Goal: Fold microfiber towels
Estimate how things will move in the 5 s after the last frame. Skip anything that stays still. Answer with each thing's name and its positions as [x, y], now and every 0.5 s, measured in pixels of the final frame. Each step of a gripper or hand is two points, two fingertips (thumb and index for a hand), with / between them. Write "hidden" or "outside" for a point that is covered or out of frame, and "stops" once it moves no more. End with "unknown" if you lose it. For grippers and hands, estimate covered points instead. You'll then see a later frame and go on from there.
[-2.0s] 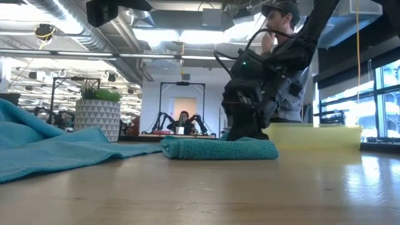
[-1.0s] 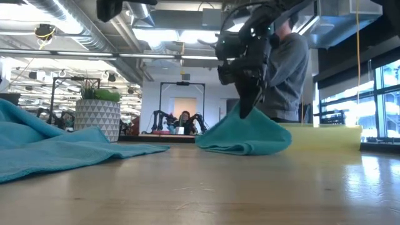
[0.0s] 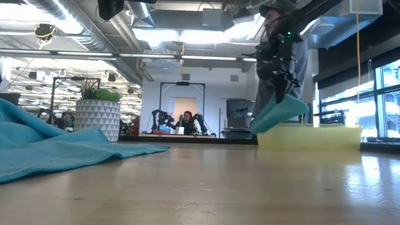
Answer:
folded teal microfiber towel: [279, 113] [288, 123] [297, 132] [303, 138] stops
man's hand: [255, 52]/[244, 54] [261, 46]/[252, 45] [267, 40]/[261, 37] [270, 36]/[266, 32] [270, 37]/[266, 32] [260, 35]/[254, 31] [247, 33]/[241, 29] [237, 31]/[231, 27] [242, 35]/[235, 31] [238, 52]/[228, 54] [234, 53]/[223, 56]
robot's left gripper: [156, 0]/outside outside outside outside [154, 14]/[157, 4] [143, 76]/[144, 69] [133, 98]/[130, 93] [131, 95]/[127, 89] [123, 100]/[120, 95] [139, 119]/[134, 114] [165, 132]/[160, 131]
robot's right gripper: [279, 104]/[279, 104] [295, 121]/[295, 121] [292, 127]/[292, 127] [299, 127]/[304, 126] [282, 107]/[290, 111] [258, 70]/[261, 81] [253, 78]/[259, 91] [250, 84]/[259, 95] [255, 85]/[263, 96] [262, 86]/[268, 97] [276, 88]/[282, 99]

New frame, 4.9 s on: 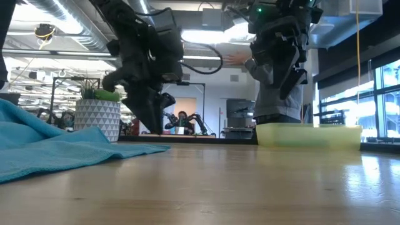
light blue microfiber towel: [55, 151] [55, 151] [55, 151] [55, 151] [55, 151] [64, 153] [76, 156] [183, 136] [234, 114] [232, 103] [222, 93]
man's hand: [234, 53]/[223, 56] [234, 51]/[223, 54] [240, 40]/[228, 40] [247, 29]/[233, 26] [232, 40]/[219, 42] [230, 42]/[217, 44] [231, 41]/[218, 43] outside outside outside outside
robot's left gripper: [160, 133]/[155, 132] [164, 147]/[159, 147] [169, 138]/[165, 138] [165, 149]/[160, 149] [159, 153]/[153, 152] [155, 155]/[154, 155] [194, 112]/[194, 111] [226, 58]/[226, 58] [229, 31]/[229, 31] [231, 11]/[231, 11] outside
robot's right gripper: [276, 88]/[282, 99] [276, 87]/[282, 98] [278, 86]/[284, 97] [279, 85]/[285, 97] [279, 85]/[284, 97] [279, 85]/[284, 97] [298, 75]/[301, 86] [261, 49]/[266, 65] [247, 45]/[250, 58] [239, 41]/[242, 54] [264, 74]/[266, 85]

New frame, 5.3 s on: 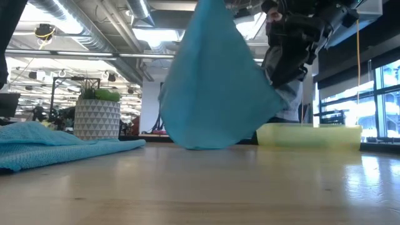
light blue microfiber towel: [216, 86] [201, 83] [208, 88] [208, 88] [208, 70] [209, 64] [209, 68] [225, 79] [239, 92] [250, 95] [267, 103]
man's hand: outside [227, 45]/[220, 49] [232, 41]/[227, 46] [244, 58]/[241, 61] [244, 60]/[238, 59] outside outside outside outside outside outside
robot's left gripper: outside outside outside outside outside outside outside outside [179, 48]/[179, 48] [184, 41]/[184, 41] [139, 68]/[139, 68]
robot's right gripper: [271, 81]/[271, 88] [258, 67]/[259, 74] [223, 19]/[231, 38] [207, 20]/[218, 30] [222, 54]/[228, 58] [226, 86]/[230, 89] [236, 87]/[237, 88] [279, 51]/[279, 51] [294, 47]/[294, 47] [319, 53]/[319, 53] outside

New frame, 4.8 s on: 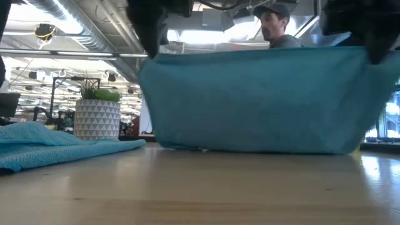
light blue microfiber towel: [262, 101] [273, 105] [264, 89] [266, 102] [291, 159] stops
man's hand: outside outside outside outside [233, 56]/[222, 54] [224, 51]/[214, 49] [229, 58]/[219, 56] [233, 58]/[223, 56] [244, 41]/[238, 36] [246, 51]/[241, 48] [242, 58]/[233, 56]
robot's left gripper: [152, 60]/[152, 60] [155, 61]/[155, 61] [174, 31]/[174, 31] [146, 62]/[146, 62] [126, 91]/[126, 91] [191, 17]/[191, 16] [179, 88]/[175, 71] [162, 127]/[166, 115] [159, 148]/[170, 136] [154, 162]/[165, 152] [156, 160]/[168, 150]
robot's right gripper: [382, 62]/[382, 63] outside [325, 29]/[325, 29] [392, 70]/[392, 70] outside outside outside outside outside outside outside

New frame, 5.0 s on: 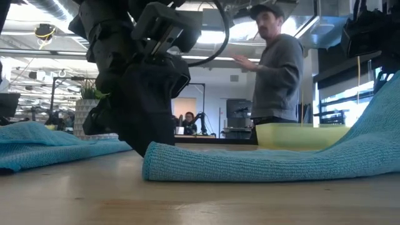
light blue microfiber towel: [288, 159] [288, 159] [288, 157] [287, 153] [283, 144] [279, 136] [272, 142] [264, 149] [259, 153] stops
man's hand: [242, 58]/[233, 56] [237, 59]/[226, 58] [242, 57]/[233, 55] [248, 52]/[242, 50] [235, 54]/[226, 52] [221, 56]/[210, 54] [228, 52]/[218, 51] [236, 49]/[227, 47] [240, 48]/[232, 46] [241, 51]/[233, 51] [241, 54]/[234, 55]
robot's left gripper: [156, 160]/[168, 150] [160, 158]/[172, 146] [165, 153]/[167, 151] [168, 123]/[168, 123] [166, 95]/[166, 95] [161, 105]/[161, 105] [166, 113]/[166, 113] [160, 115]/[160, 115] [157, 117]/[157, 117] [152, 118]/[152, 118] [152, 118]/[152, 118]
robot's right gripper: outside outside outside outside [379, 49]/[378, 51] [373, 96]/[372, 97] [371, 114]/[370, 115] [353, 115]/[353, 116] [352, 120]/[352, 121] [341, 130]/[349, 136] [350, 144]/[355, 149]

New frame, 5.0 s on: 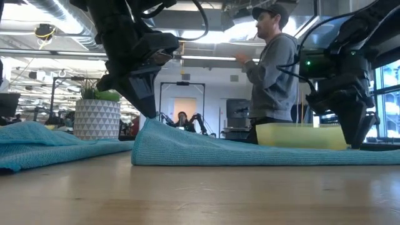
man's hand: [241, 54]/[234, 55] [241, 54]/[234, 55] [239, 54]/[232, 55] [238, 55]/[230, 56] [237, 55]/[229, 57] [236, 56]/[228, 57] [237, 56]/[228, 58] [239, 56]/[230, 57] [240, 47]/[233, 45] [241, 33]/[235, 26] [235, 24]/[230, 14]
robot's left gripper: [152, 118]/[152, 118] [152, 118]/[152, 118] [147, 120]/[147, 120] [142, 120]/[142, 120] stops
robot's right gripper: [350, 144]/[355, 149] [350, 147]/[351, 149] [349, 139]/[349, 139] [338, 137]/[340, 138] [333, 147]/[337, 150] [336, 146]/[336, 146] [345, 144]/[346, 144] [346, 143]/[348, 145] [333, 143]/[335, 145] [346, 148]/[348, 150] [335, 146]/[339, 149]

